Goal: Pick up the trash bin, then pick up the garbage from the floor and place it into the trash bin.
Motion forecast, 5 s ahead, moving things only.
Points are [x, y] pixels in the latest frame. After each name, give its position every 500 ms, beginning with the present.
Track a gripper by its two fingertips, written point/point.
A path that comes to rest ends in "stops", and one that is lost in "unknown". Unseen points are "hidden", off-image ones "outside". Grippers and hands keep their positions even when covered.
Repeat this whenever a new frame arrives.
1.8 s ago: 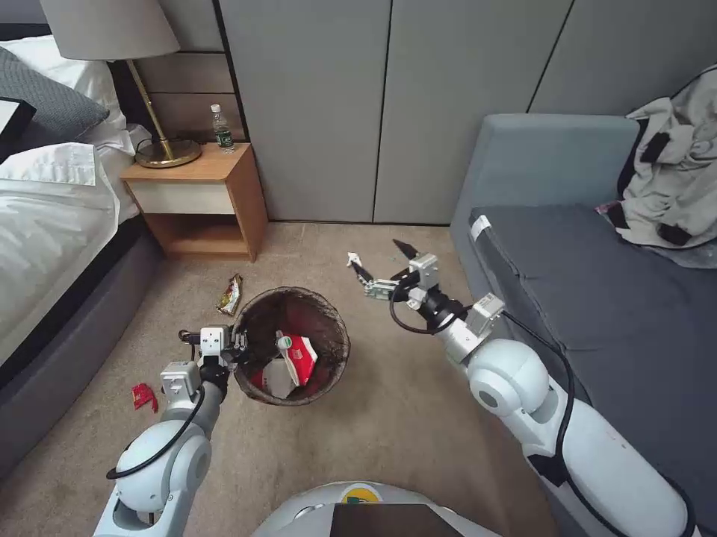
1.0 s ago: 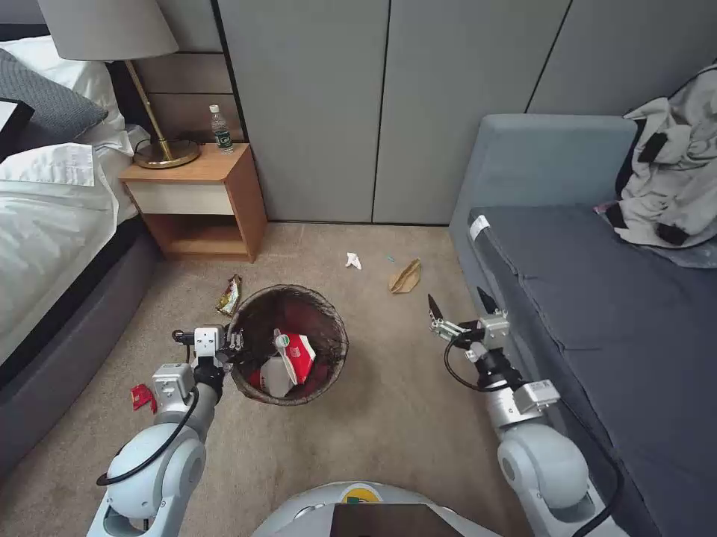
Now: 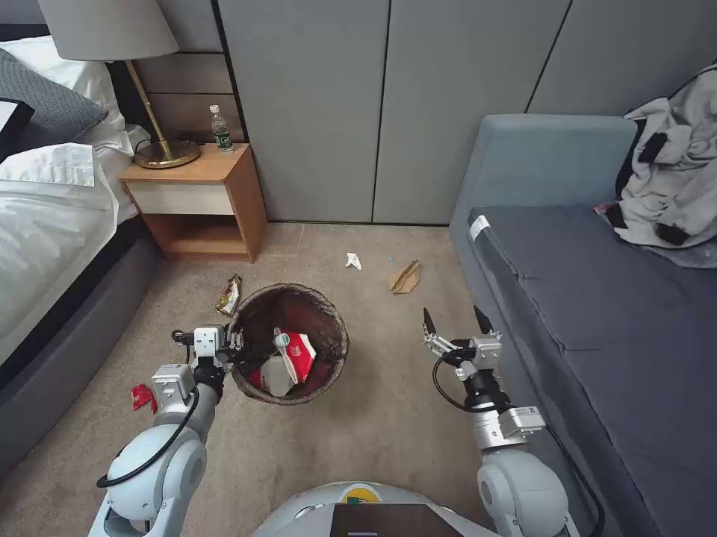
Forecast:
brown paper bag: [406, 277] [406, 277] [406, 279] [408, 285] [409, 294] [411, 306] [413, 319] [417, 334] [420, 352] [423, 371] [424, 375]
crumpled white tissue: [353, 261] [353, 261] [353, 262] [353, 267] [353, 275] [353, 285] [354, 296] [355, 309] [356, 324] [356, 339] [356, 342]
robot's left gripper: [241, 316]/[243, 316] [240, 316]/[243, 316] [240, 316]/[243, 316] [240, 316]/[243, 315] [240, 316]/[243, 316] [239, 315]/[242, 315] [239, 315]/[242, 315] [239, 315]/[241, 315] [238, 315]/[241, 314] [233, 314]/[236, 314] [226, 315]/[229, 315]

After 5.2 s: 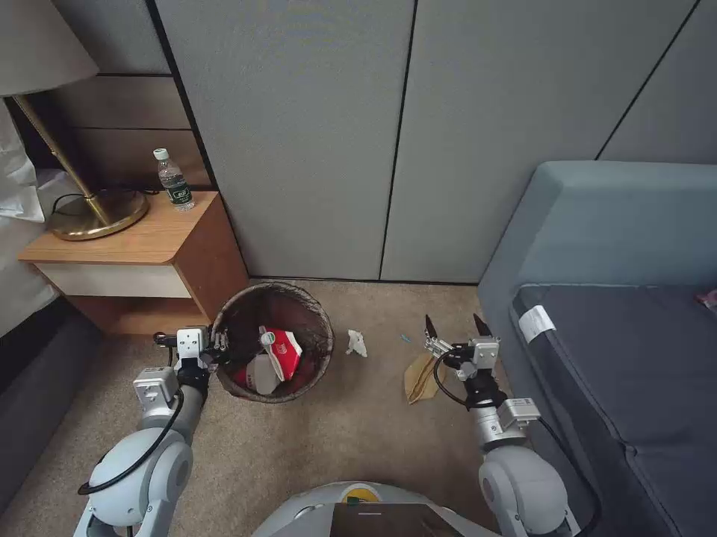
brown paper bag: [425, 376] [425, 376] [425, 376] [425, 376] [425, 376] [425, 376] [425, 376] [425, 376] [425, 370] [423, 345] [420, 321]
robot's right gripper: [473, 319]/[428, 320] [472, 335]/[431, 333] [461, 352]/[425, 344] [452, 366]/[418, 354] [442, 364]/[409, 353] [448, 364]/[415, 352] [446, 366]/[417, 356] [436, 365]/[424, 360] [432, 363]/[432, 363] [435, 359]/[435, 359] [433, 317]/[432, 317]

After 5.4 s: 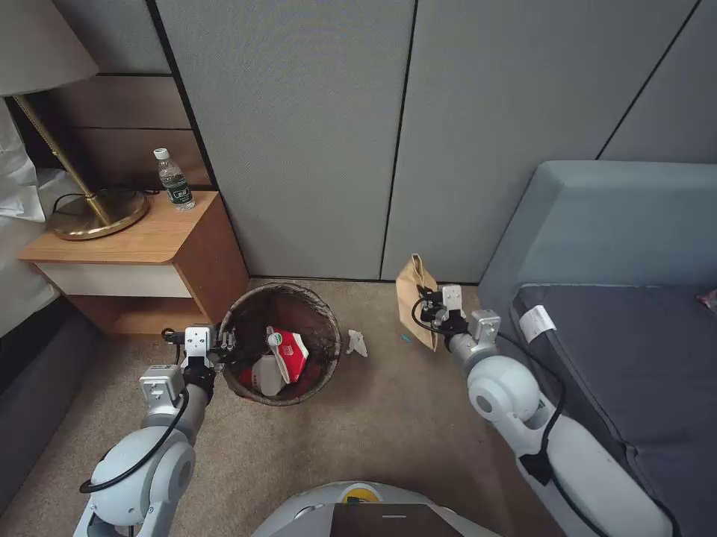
brown paper bag: [418, 301] [384, 286] [348, 288] [308, 303] [295, 321] [288, 330] [286, 344] [285, 357] stops
robot's right gripper: [422, 289]/[421, 289] [387, 273]/[387, 273] [346, 276]/[346, 276] [305, 294]/[305, 294] [290, 311]/[290, 312] [283, 320]/[283, 321] [287, 312]/[272, 329] [300, 298]/[269, 334] [313, 266]/[277, 299] [353, 234]/[315, 261] [423, 239]/[381, 257]

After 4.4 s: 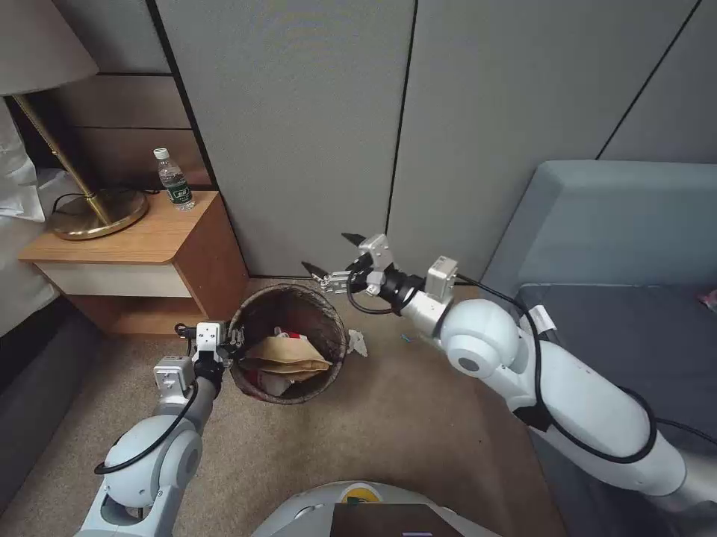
crumpled white tissue: [356, 343] [356, 343] [356, 343] [356, 343] [358, 343] [364, 343] [375, 345] [386, 346] [392, 348] stops
robot's right gripper: [344, 236]/[307, 264] [414, 237]/[373, 256] [465, 267]/[420, 278] [483, 300]/[433, 305] [488, 299]/[438, 303] [489, 299]/[440, 302] [490, 299]/[440, 302] [490, 299]/[441, 302] [486, 301]/[438, 305] [463, 305]/[423, 311] [428, 318]/[393, 323]

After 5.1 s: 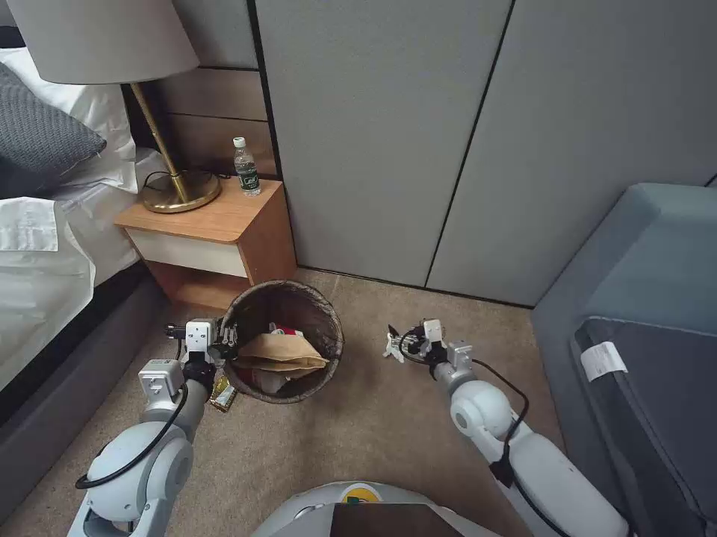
crumpled white tissue: [393, 348] [393, 348] [393, 348] [393, 348] [393, 348] [393, 348] [393, 348] [393, 348] [394, 336] [390, 305] [388, 282]
robot's right gripper: [422, 321]/[389, 327] [420, 336]/[389, 341] [420, 340]/[390, 344] [414, 341]/[384, 346] [409, 339]/[381, 344] [402, 343]/[384, 345] [402, 351]/[386, 353] [394, 353]/[392, 353] [395, 340]/[395, 340] [393, 306]/[393, 306] [389, 286]/[389, 286]

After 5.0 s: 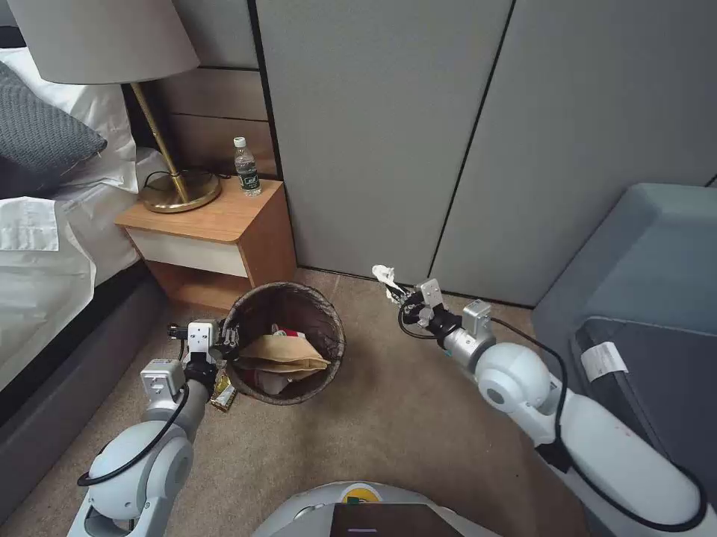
crumpled white tissue: [388, 282] [356, 285] [309, 309] [288, 314] [287, 320] [289, 355] stops
robot's right gripper: [389, 286]/[389, 286] [356, 294]/[356, 294] [316, 317]/[316, 317] [295, 321]/[295, 322] [296, 314]/[286, 328] [302, 301]/[275, 336] [303, 295]/[272, 335] [322, 281]/[288, 319] [379, 253]/[341, 279] [442, 273]/[399, 287] [469, 291]/[421, 298]

